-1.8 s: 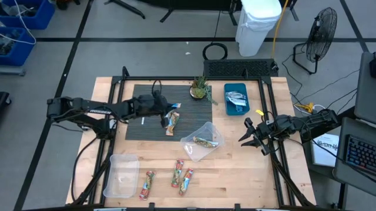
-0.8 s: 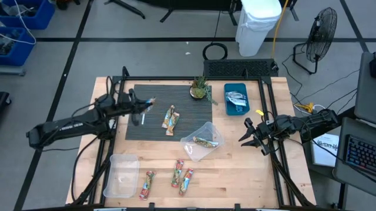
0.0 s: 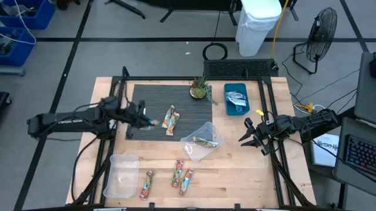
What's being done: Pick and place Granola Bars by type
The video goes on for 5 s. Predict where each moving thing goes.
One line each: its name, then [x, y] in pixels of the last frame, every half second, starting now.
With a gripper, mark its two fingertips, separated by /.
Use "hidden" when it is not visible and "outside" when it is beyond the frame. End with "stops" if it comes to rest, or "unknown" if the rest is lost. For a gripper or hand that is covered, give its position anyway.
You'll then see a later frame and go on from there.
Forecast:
blue granola bar: [149, 124] [158, 131] [173, 135] [184, 135] [193, 136] [200, 138] [200, 141] [199, 145] [199, 145] [199, 145] [202, 150]
robot's left gripper: [155, 124]/[154, 125] [164, 133]/[163, 134] [177, 135]/[177, 136] [186, 135]/[186, 135] [194, 135]/[194, 136] [201, 139]/[201, 139] [202, 141]/[202, 142] [203, 142]/[202, 145] stops

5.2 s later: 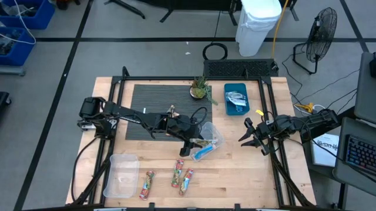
green and tan granola bar: [168, 117] [168, 117] [168, 117] [168, 117] [168, 117] [168, 116] [167, 113] [165, 110] [166, 108] [161, 110] [150, 119]
robot's left gripper: [203, 139]/[201, 147] [192, 123]/[193, 130] [172, 106]/[176, 111] [168, 105]/[172, 108] [168, 105]/[172, 109] [168, 108]/[172, 112] [168, 110]/[169, 111] [170, 103]/[170, 103] [173, 99]/[173, 99] [163, 104]/[163, 104] [153, 113]/[153, 113]

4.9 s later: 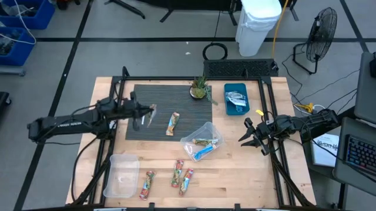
green and tan granola bar: [151, 115] [148, 131] [149, 133] [154, 132] [160, 134] [169, 135] [179, 135] [190, 135] [192, 140] [194, 142] [196, 142]
robot's left gripper: [153, 109]/[153, 109] [150, 130]/[150, 131] [151, 128]/[150, 130] [155, 127]/[155, 127] [161, 130]/[161, 130] [171, 133]/[171, 133] [186, 133]/[186, 133] [196, 132]/[196, 132] [198, 137]/[198, 138] stops

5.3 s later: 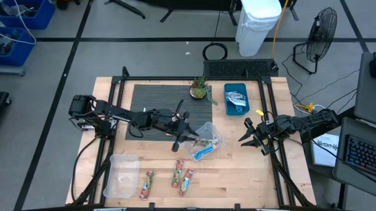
green and tan granola bar: [198, 142] [201, 144] [204, 144] stops
robot's left gripper: [198, 136]/[197, 140] [199, 135]/[197, 142] [198, 132]/[197, 139] [185, 120]/[186, 126] [169, 116]/[173, 120] [165, 128]/[168, 132] [163, 129]/[167, 133] [171, 130]/[174, 133] [170, 127]/[174, 131] [174, 129]/[177, 132] [176, 131]/[176, 131]

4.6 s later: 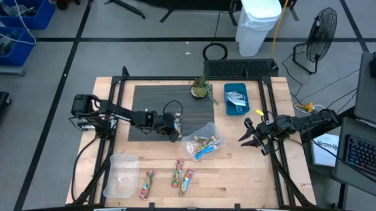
green and tan granola bar: [178, 125] [179, 124] [170, 108] [160, 93] [157, 88] [173, 110] [174, 115] [172, 109] [172, 111] [172, 113] [193, 127]
robot's left gripper: [175, 130]/[177, 132] [177, 130]/[177, 130] [175, 120]/[175, 120] [162, 100]/[162, 100] [157, 94]/[157, 94] [172, 114]/[172, 114] [177, 125]/[177, 125] [166, 113]/[166, 114] [165, 121]/[165, 121] [172, 121]/[172, 121] [190, 133]/[190, 133]

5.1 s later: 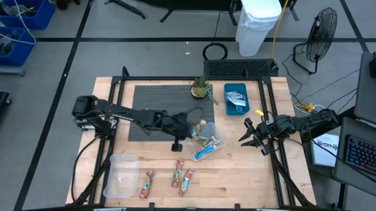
green and tan granola bar: [197, 130] [202, 139] [202, 141] [202, 140] [201, 137] stops
robot's left gripper: [191, 136]/[191, 136] [195, 146]/[195, 146] [194, 144]/[194, 144] [195, 140]/[195, 142] [194, 134]/[193, 141] [172, 126]/[171, 134] [154, 120]/[153, 129] [149, 120]/[149, 128] stops
robot's right gripper: [240, 145]/[238, 142] [240, 145]/[238, 142] [240, 145]/[238, 142] [240, 145]/[238, 142] [240, 145]/[238, 142] [240, 145]/[238, 142] [240, 145]/[238, 142] [242, 143]/[240, 139] [244, 142]/[242, 138] [238, 127]/[237, 124] [222, 146]/[221, 142]

